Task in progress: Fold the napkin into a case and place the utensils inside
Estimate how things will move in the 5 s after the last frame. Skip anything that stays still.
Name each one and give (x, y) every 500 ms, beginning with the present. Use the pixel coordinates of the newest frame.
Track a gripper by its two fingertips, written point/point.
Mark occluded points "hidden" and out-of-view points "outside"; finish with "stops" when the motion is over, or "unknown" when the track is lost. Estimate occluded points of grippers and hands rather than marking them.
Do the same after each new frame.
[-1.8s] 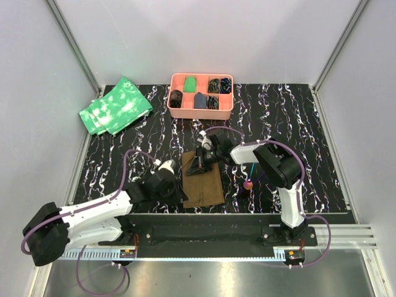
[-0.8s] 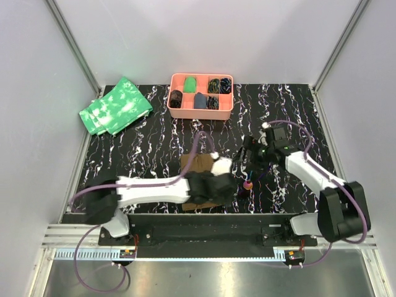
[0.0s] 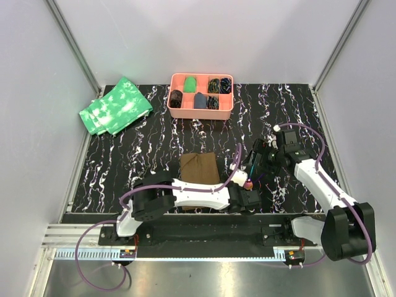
brown cloth napkin: (200, 181) (198, 182) (198, 184) (198, 185) (198, 186) (199, 186) (199, 187) (198, 188) (196, 188) (194, 186) (204, 185)
robot's left gripper: (216, 199)/(223, 202) (210, 200)/(210, 200) (208, 200)/(208, 200) (207, 199)/(207, 199) (208, 202)/(208, 202) (192, 168)/(197, 168) (196, 167)/(196, 167) (199, 169)/(199, 169) (205, 168)/(205, 168) (197, 169)/(197, 169) (193, 183)/(193, 183)
robot's right gripper: (243, 164)/(259, 171) (226, 167)/(239, 173) (208, 170)/(220, 176) (207, 170)/(214, 174) (211, 170)/(212, 171) (212, 172)/(213, 172) (214, 172)/(215, 173) (212, 175)/(212, 175) (204, 174)/(204, 174) stops

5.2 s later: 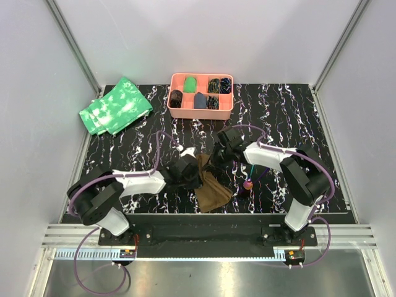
brown cloth napkin: (209, 185) (208, 185) (207, 185) (207, 184) (206, 184) (203, 185) (202, 185) (202, 186) (201, 188) (198, 188) (195, 189)
robot's left gripper: (202, 184)/(202, 184) (204, 183)/(204, 183) (192, 182)/(192, 182) (196, 183)/(196, 183) (196, 183)/(196, 183) (179, 175)/(179, 175) (179, 177)/(179, 177) (179, 175)/(179, 175) (177, 165)/(183, 163) (178, 167)/(188, 164) (178, 172)/(190, 168)
robot's right gripper: (204, 170)/(204, 170) (202, 173)/(202, 173) (202, 173)/(202, 173) (200, 174)/(200, 174) (196, 174)/(196, 174) (193, 175)/(194, 175) (192, 174)/(193, 174) (185, 177)/(191, 175) (184, 181)/(193, 179) (179, 181)/(187, 179) (178, 181)/(185, 179)

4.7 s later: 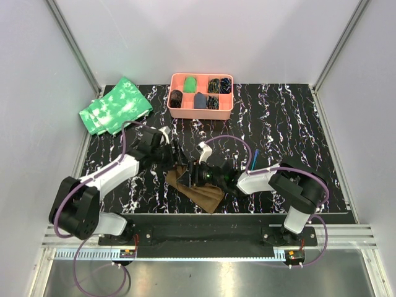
brown cloth napkin: (196, 189) (195, 189) (195, 189) (192, 189) (189, 188) (189, 188) (187, 188) (188, 187) (194, 184) (199, 182) (196, 181)
robot's left gripper: (178, 167)/(189, 164) (175, 173)/(187, 171) (177, 171)/(189, 171) (177, 171)/(178, 171) (174, 172)/(175, 172) (174, 171)/(175, 171) (169, 163)/(178, 162) (165, 175)/(167, 174) (182, 178)/(182, 178) (177, 168)/(192, 165) (184, 160)/(198, 158)
robot's right gripper: (178, 181)/(185, 179) (178, 181)/(185, 179) (178, 182)/(186, 180) (180, 181)/(188, 180) (195, 176)/(204, 176) (198, 189)/(202, 190) (198, 197)/(200, 198) (198, 197)/(200, 198) (201, 195)/(203, 196) (200, 196)/(202, 196) (198, 196)/(200, 197)

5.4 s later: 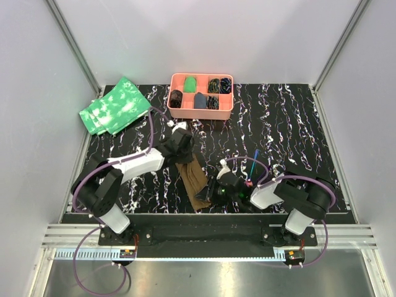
robot's left gripper: (191, 157)/(191, 157) (187, 162)/(187, 162) (189, 161)/(189, 161) (178, 160)/(185, 158) (180, 161)/(180, 161) stops
robot's right gripper: (195, 196)/(197, 197) (191, 175)/(197, 175) (192, 174)/(194, 174) (191, 173)/(192, 173) (188, 169)/(190, 169) (184, 165)/(190, 164) (185, 162)/(188, 161) (186, 161)/(186, 161) (181, 162)/(181, 162) stops

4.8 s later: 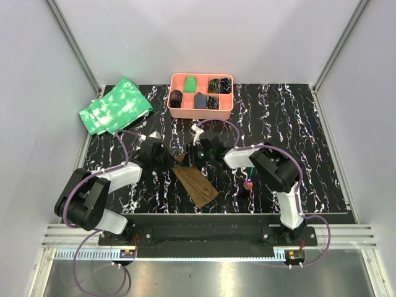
robot's right gripper: (180, 165)/(183, 164) (179, 166)/(184, 165) (179, 168)/(184, 166) (183, 168)/(183, 168) (184, 168)/(184, 168) (184, 167)/(184, 167) (185, 167)/(185, 167) (184, 168)/(184, 168) (185, 169)/(185, 169) (180, 172)/(180, 172) (176, 174)/(176, 174)

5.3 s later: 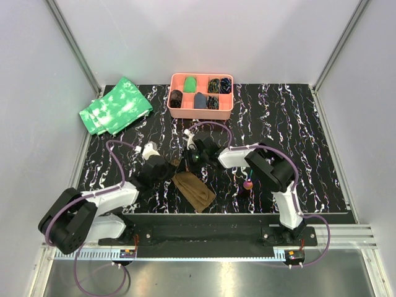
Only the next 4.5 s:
robot's right gripper: (177, 172)/(177, 172) (183, 172)/(185, 171) (182, 172)/(187, 171) (179, 167)/(183, 167) (181, 166)/(181, 166) (178, 173)/(178, 173) (175, 175)/(176, 175) (179, 173)/(182, 174) (177, 169)/(178, 169) (176, 173)/(176, 173)

